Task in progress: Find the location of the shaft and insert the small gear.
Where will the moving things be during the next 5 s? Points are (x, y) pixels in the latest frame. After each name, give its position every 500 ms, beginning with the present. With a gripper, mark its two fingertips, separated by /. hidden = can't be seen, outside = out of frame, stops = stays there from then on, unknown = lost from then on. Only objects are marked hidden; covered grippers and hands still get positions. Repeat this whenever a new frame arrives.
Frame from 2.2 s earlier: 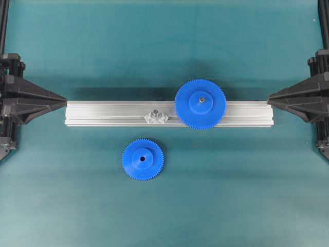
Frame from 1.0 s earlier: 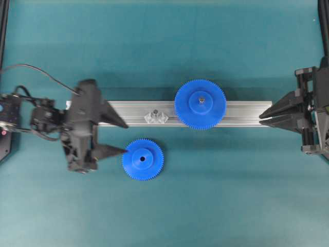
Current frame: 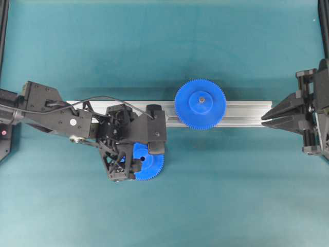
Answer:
small blue gear: (143, 160) (143, 160) (143, 160) (143, 160) (143, 160) (143, 160) (139, 158) (142, 138) (151, 122) (159, 118) (163, 116)
robot's left gripper: (145, 136)/(146, 168) (150, 144)/(149, 176) (150, 146)/(149, 178) (150, 146)/(149, 178) (150, 145)/(150, 176) (147, 148)/(146, 173) (146, 148)/(146, 172) (156, 126)/(153, 152) (167, 100)/(165, 126) (169, 103)/(167, 128) (166, 98)/(164, 123)
robot's right gripper: (266, 120)/(265, 112) (270, 120)/(270, 112) (271, 120)/(270, 112) (270, 119)/(270, 111) (273, 120)/(272, 112) (273, 119)/(273, 111) (273, 119)/(273, 111) (275, 119)/(275, 111) stops

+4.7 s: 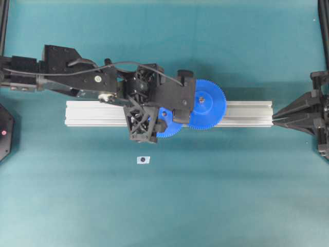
robot's left gripper: (172, 102)/(170, 127) (160, 100)/(158, 124) (154, 100)/(152, 124) (150, 96)/(148, 120) (149, 96)/(147, 120) (147, 97)/(146, 121) (136, 101)/(136, 128) (140, 100)/(139, 128) (139, 86)/(140, 117) (142, 98)/(140, 131) (133, 100)/(131, 134)

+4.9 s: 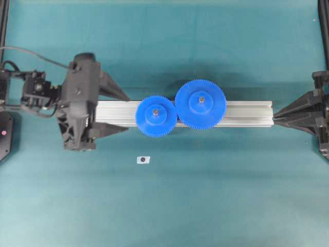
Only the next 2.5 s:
robot's left gripper: (135, 98)/(132, 132) (133, 101)/(130, 136) (132, 102)/(129, 136) (131, 103)/(128, 137) (131, 105)/(129, 138) (130, 106)/(128, 139)

